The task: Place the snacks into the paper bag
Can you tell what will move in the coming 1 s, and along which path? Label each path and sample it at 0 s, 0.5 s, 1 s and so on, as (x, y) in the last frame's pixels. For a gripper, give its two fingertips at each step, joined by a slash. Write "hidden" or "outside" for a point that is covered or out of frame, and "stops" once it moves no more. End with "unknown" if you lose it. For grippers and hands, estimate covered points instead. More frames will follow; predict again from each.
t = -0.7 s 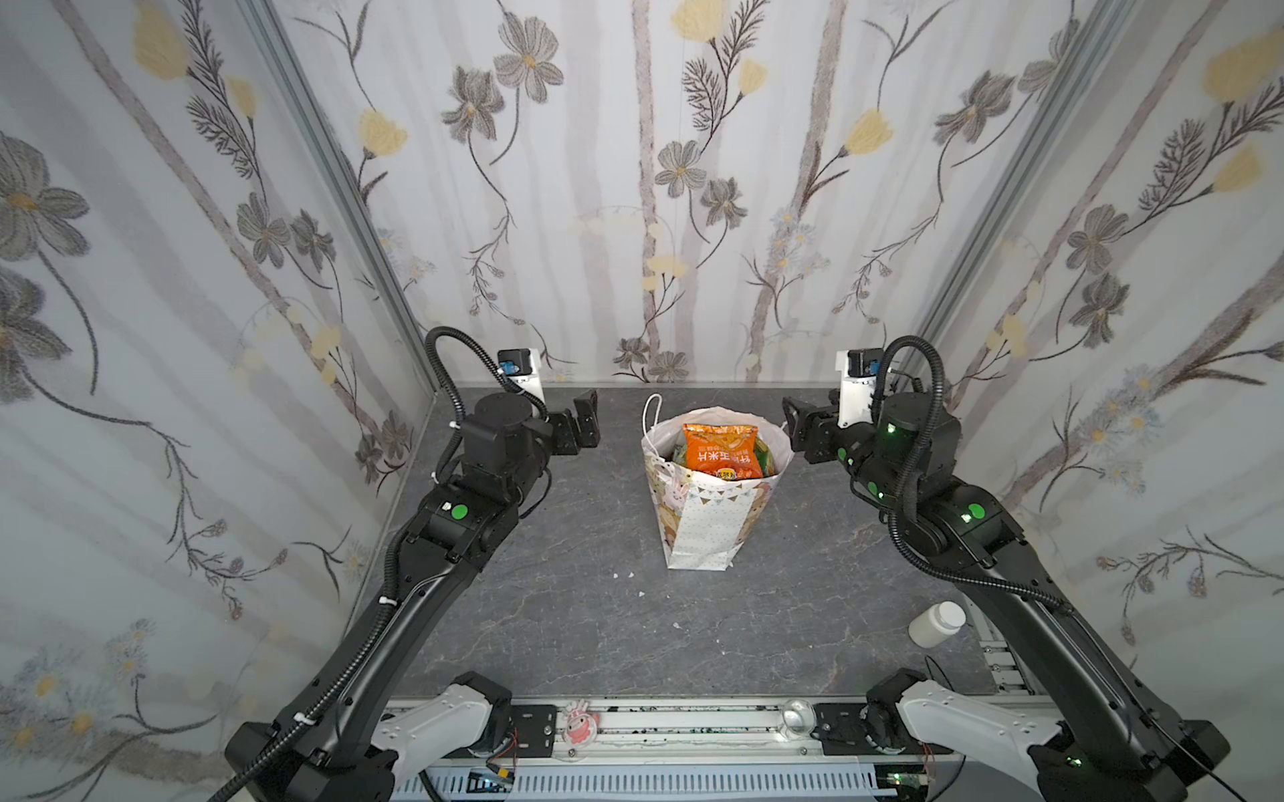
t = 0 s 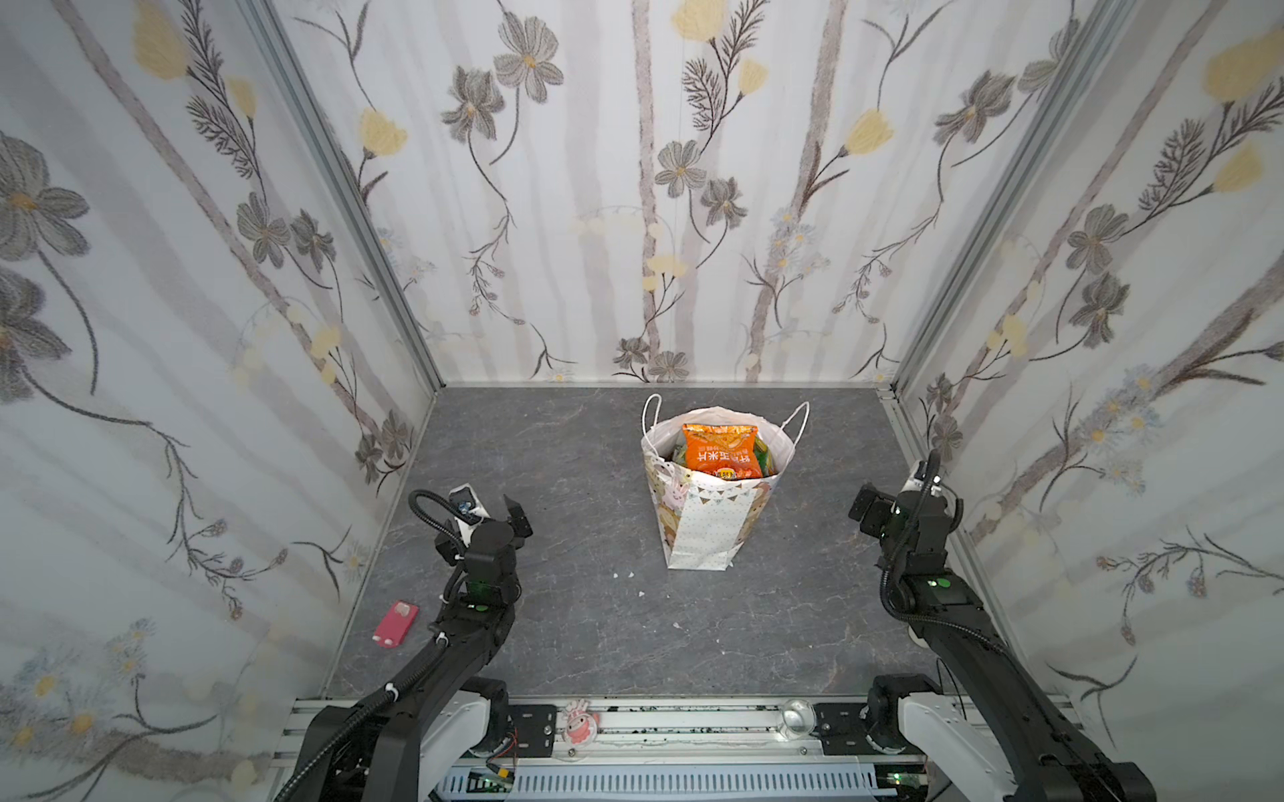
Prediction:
robot's left gripper: (449, 522)/(502, 500) (461, 505)/(512, 488) (475, 489)/(525, 479)
robot's right gripper: (867, 486)/(921, 505) (855, 507)/(905, 524) (826, 485)/(876, 489)

